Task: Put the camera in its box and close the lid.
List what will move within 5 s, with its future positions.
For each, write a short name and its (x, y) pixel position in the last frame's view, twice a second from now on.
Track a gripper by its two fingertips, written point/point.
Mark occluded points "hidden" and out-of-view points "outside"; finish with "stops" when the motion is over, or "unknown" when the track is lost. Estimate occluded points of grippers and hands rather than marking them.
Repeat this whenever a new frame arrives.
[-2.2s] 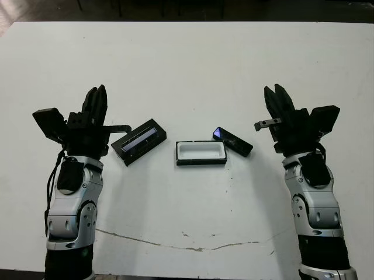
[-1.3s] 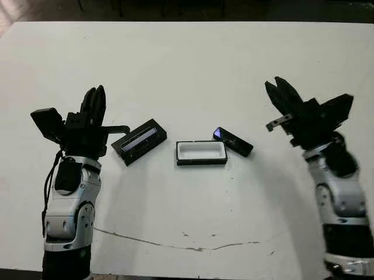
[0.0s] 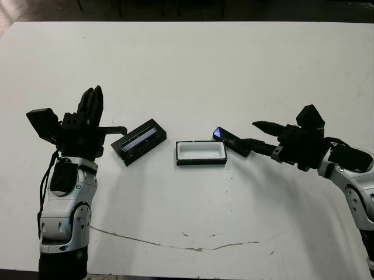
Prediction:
small black camera: (233, 142) (233, 142) (233, 142) (233, 142) (233, 142) (232, 141) (246, 115) (226, 115) (210, 135) (209, 147) (207, 148)
right gripper: (235, 142)/(252, 123) (234, 147)/(252, 125) (230, 159)/(254, 125) (230, 161)/(251, 131) (231, 157)/(246, 136) (233, 153)/(241, 139) (248, 126)/(256, 113) (232, 127)/(236, 111) (217, 146)/(219, 128) (217, 157)/(216, 138) (216, 157)/(214, 139)

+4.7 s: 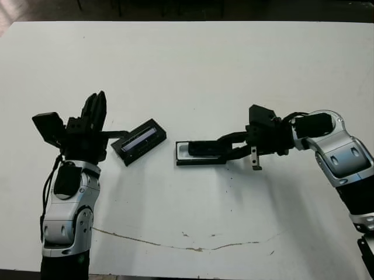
small black camera: (210, 148) (206, 149) (202, 149) stops
left gripper: (96, 93)/(103, 90) (96, 94)/(103, 91) (96, 95)/(104, 92) (96, 96)/(104, 93) (96, 97)/(104, 95) (93, 97)/(101, 94) (92, 92)/(108, 100) (98, 98)/(120, 115) (108, 114)/(131, 134) (118, 129)/(143, 154) (118, 131)/(143, 154)
right gripper: (218, 157)/(217, 139) (214, 157)/(213, 139) (210, 156)/(208, 139) (210, 155)/(205, 131) (213, 152)/(205, 119) (219, 117)/(236, 83) (234, 102)/(258, 82) (243, 108)/(257, 97) (245, 108)/(255, 100) (247, 108)/(254, 103) (247, 108)/(253, 103)

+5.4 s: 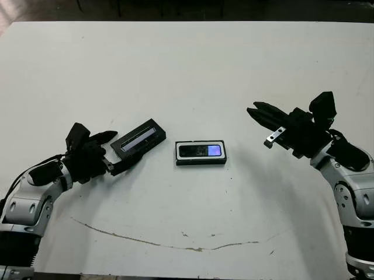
black box lid: (138, 142) (132, 123) (145, 105) (184, 110) (207, 131) (208, 137) (208, 141) (207, 143) (207, 145) (207, 147) (205, 148)
left gripper: (117, 132)/(143, 154) (111, 119)/(128, 137) (122, 100)/(135, 121) (162, 98)/(173, 125) (188, 116)/(195, 142) (190, 121)/(196, 147) (191, 125)/(197, 151) (190, 127)/(196, 154) (190, 129)/(196, 156) (191, 130)/(196, 159) (189, 132)/(195, 161)
right gripper: (247, 108)/(253, 103) (249, 107)/(256, 102) (258, 98)/(265, 92) (270, 85)/(277, 80) (270, 84)/(278, 79) (269, 86)/(276, 81) (267, 87)/(275, 81) (267, 87)/(274, 81) (266, 87)/(274, 82) (265, 89)/(273, 84) (265, 91)/(273, 85)

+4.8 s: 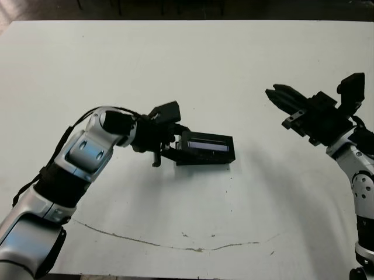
black box lid: (207, 148) (203, 149) (203, 148) (201, 144) (198, 140) (189, 134) (173, 120) (176, 131) (181, 141) (185, 146) (189, 147)
left gripper: (191, 131)/(196, 159) (186, 135)/(193, 163) (185, 133)/(192, 161) (181, 131)/(188, 159) (177, 130)/(184, 157) (168, 127)/(178, 154) (151, 117)/(165, 142) (154, 129)/(168, 152) (160, 137)/(172, 162) (164, 141)/(176, 168) (168, 141)/(179, 168)
right gripper: (265, 90)/(273, 85) (265, 91)/(273, 86) (265, 92)/(272, 87) (263, 93)/(270, 88) (262, 93)/(269, 88) (262, 94)/(269, 89) (260, 97)/(267, 92) stops

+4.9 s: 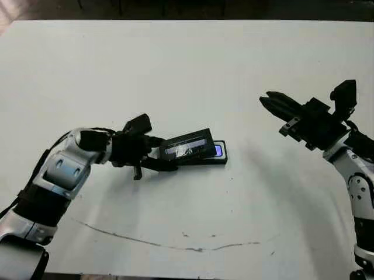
black box lid: (188, 146) (194, 148) (199, 149) (204, 150) (204, 152) (202, 152) stops
left gripper: (166, 141)/(178, 168) (173, 140)/(182, 168) (179, 138)/(185, 167) (182, 138)/(189, 167) (182, 139)/(190, 168) (176, 136)/(182, 170) (165, 119)/(172, 161) (157, 92)/(178, 120) (188, 101)/(204, 114) (209, 149)/(216, 156) (202, 149)/(209, 156)
right gripper: (259, 98)/(266, 92) (259, 97)/(266, 91) (259, 96)/(266, 91) (259, 97)/(266, 91) (258, 99)/(265, 93) (257, 101)/(263, 95) (253, 105)/(259, 99) (242, 118)/(249, 112) (233, 126)/(239, 121) (241, 121)/(247, 116) (247, 116)/(253, 111)

